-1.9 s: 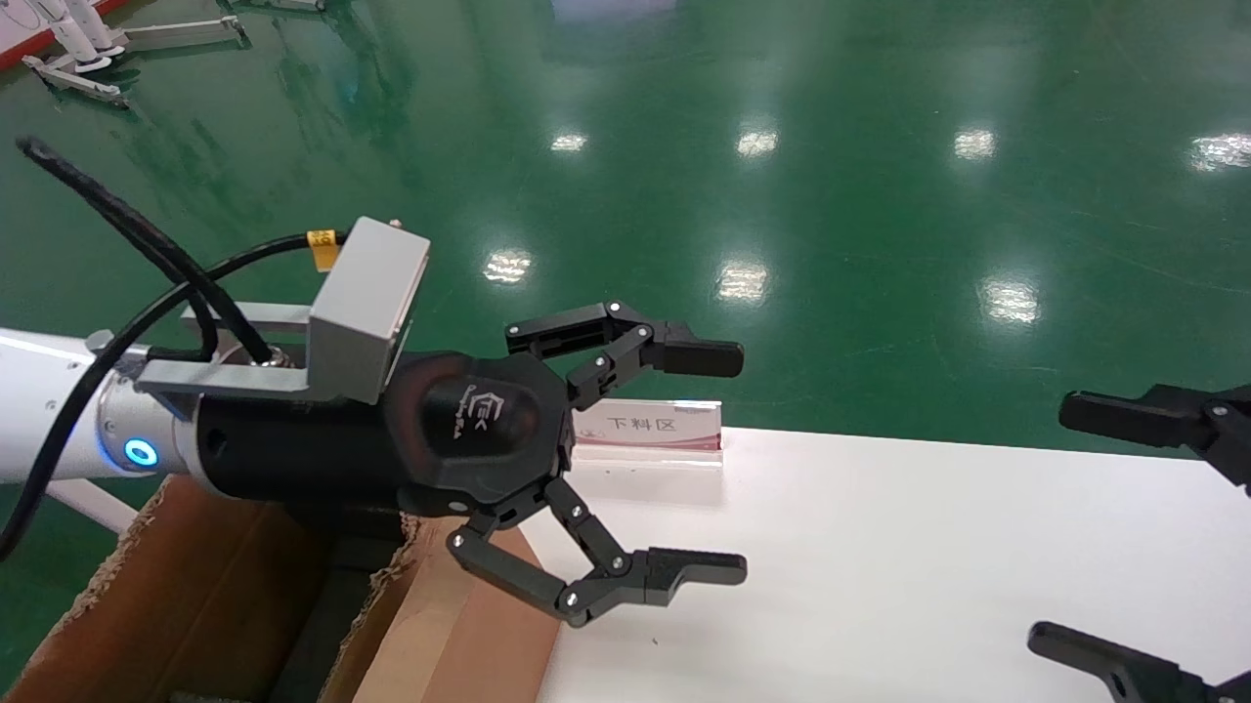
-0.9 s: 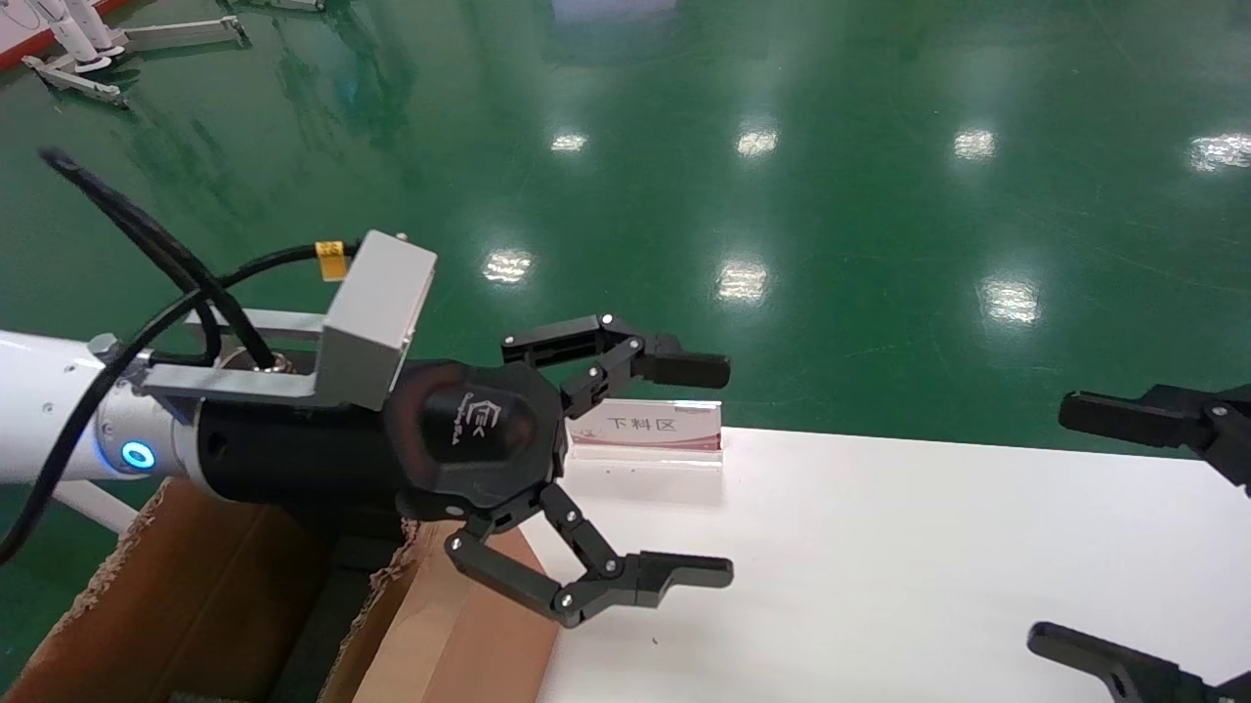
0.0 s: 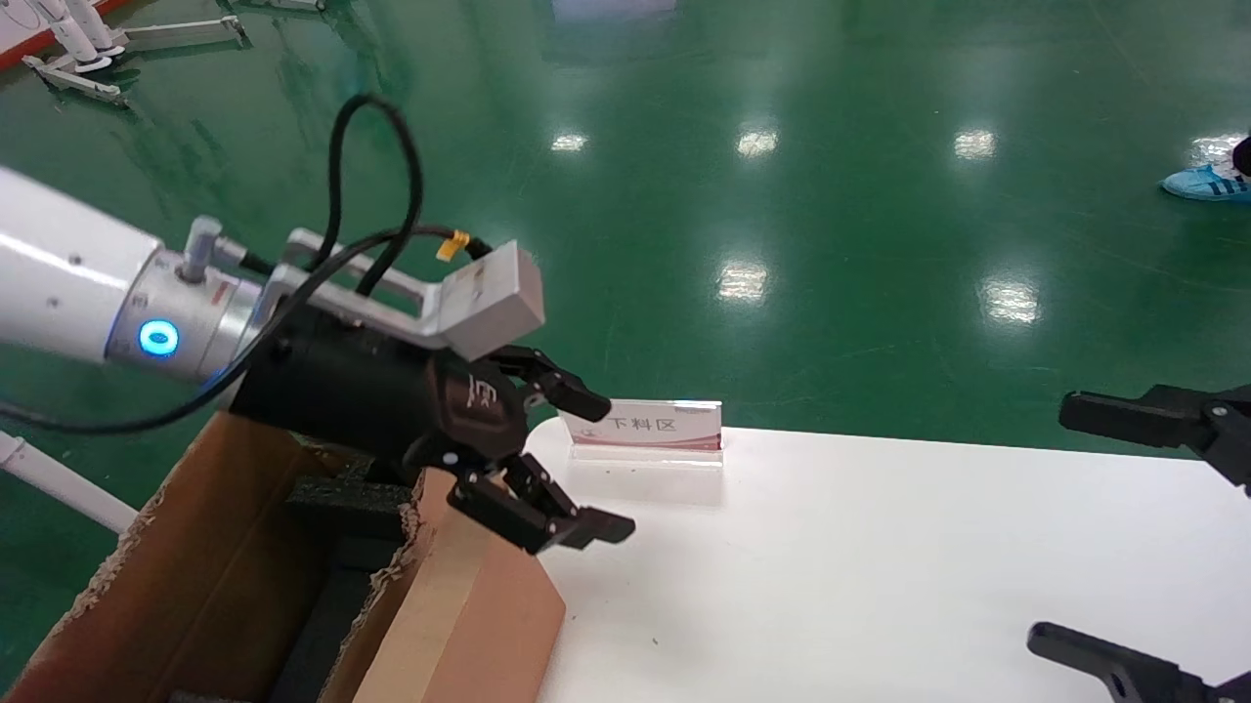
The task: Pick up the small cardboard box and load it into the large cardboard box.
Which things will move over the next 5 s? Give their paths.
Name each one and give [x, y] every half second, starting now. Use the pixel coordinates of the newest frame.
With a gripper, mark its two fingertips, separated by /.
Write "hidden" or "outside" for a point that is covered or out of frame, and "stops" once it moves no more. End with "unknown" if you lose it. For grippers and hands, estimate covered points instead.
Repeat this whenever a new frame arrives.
small cardboard box: [459, 633] [459, 633] [459, 633] [459, 633] [459, 633] [459, 633] [459, 633] [457, 632] [451, 631] [443, 632] [434, 633]
robot's left gripper: [620, 534]/[611, 432] [570, 526]/[544, 439] [501, 570]/[464, 487] [447, 626]/[405, 542] [426, 669]/[380, 579] [421, 685]/[375, 592] [453, 670]/[406, 588] [482, 646]/[436, 578] [486, 636]/[441, 571] [486, 634]/[443, 572] [483, 629]/[450, 582]

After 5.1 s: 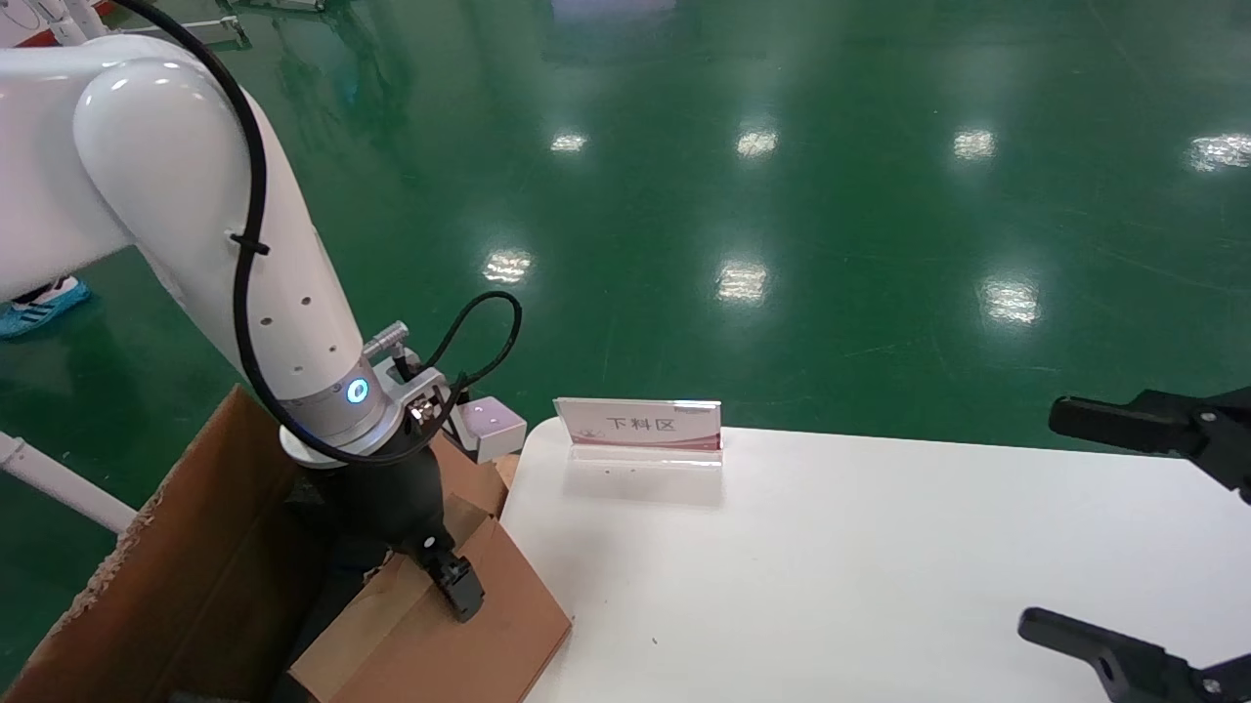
small cardboard box: [432, 633] [445, 506] [459, 379] [352, 236] [197, 337] [151, 420] [131, 498] [146, 533] [169, 558] [180, 566] [182, 563]
robot's left gripper: [483, 626]/[453, 583] [510, 566]/[488, 538] [497, 376]/[476, 360] [368, 247]/[341, 233] [254, 336]/[226, 314] [155, 432]/[124, 409] [174, 477]/[144, 460] [210, 501]/[183, 488] [229, 525]/[202, 514] [232, 525]/[207, 515] [224, 511]/[198, 501]
robot's right gripper: [1190, 656]/[1207, 452] [1166, 619]/[1182, 468] [1146, 567]/[1154, 500] [1144, 538]/[1146, 525] [1144, 536]/[1145, 527] [1144, 547]/[1148, 517] [1154, 594]/[1167, 482] [1183, 646]/[1200, 456] [1194, 662]/[1212, 449] stops

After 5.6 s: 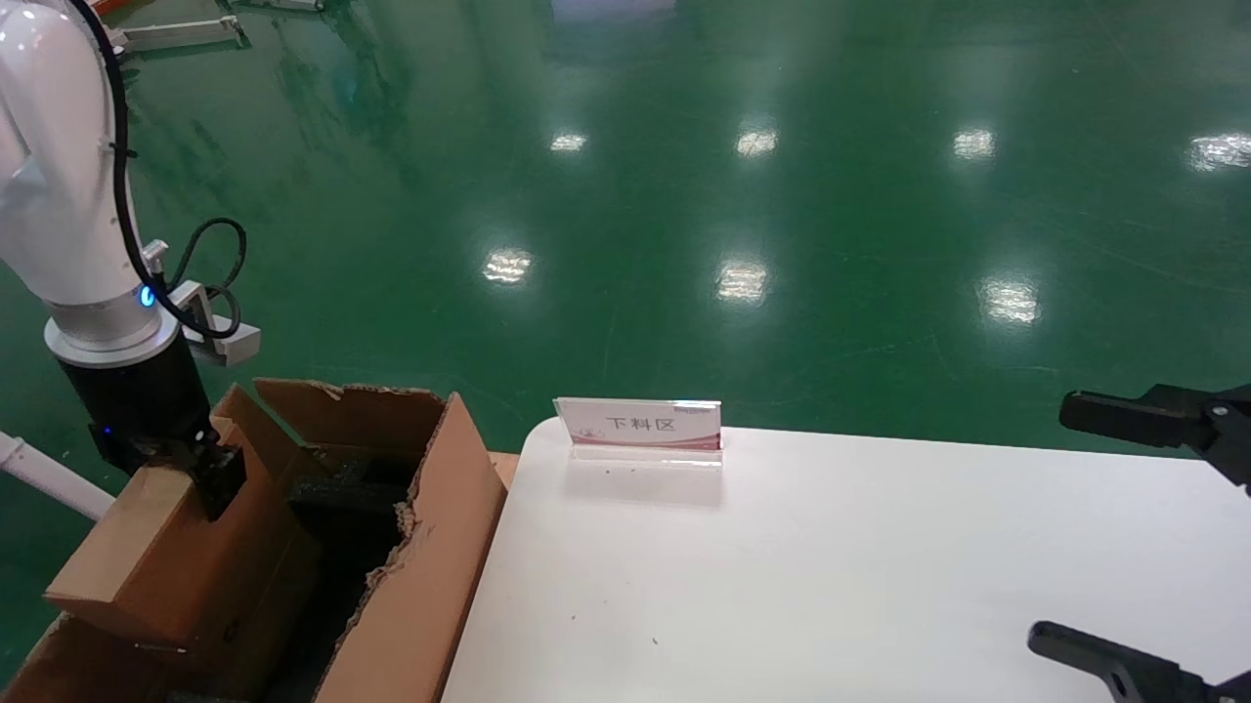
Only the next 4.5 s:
small cardboard box: [186, 558] [182, 568] [181, 576] [186, 583] [227, 607] [279, 632] stops
robot's left gripper: [229, 513]/[204, 503] [231, 522]/[206, 511] [236, 532]/[212, 522] [236, 536]/[212, 525] [239, 537]/[207, 523] [264, 531]/[212, 506] [354, 490]/[303, 453] [422, 480]/[384, 439] [465, 498]/[433, 453] [539, 533]/[514, 480]

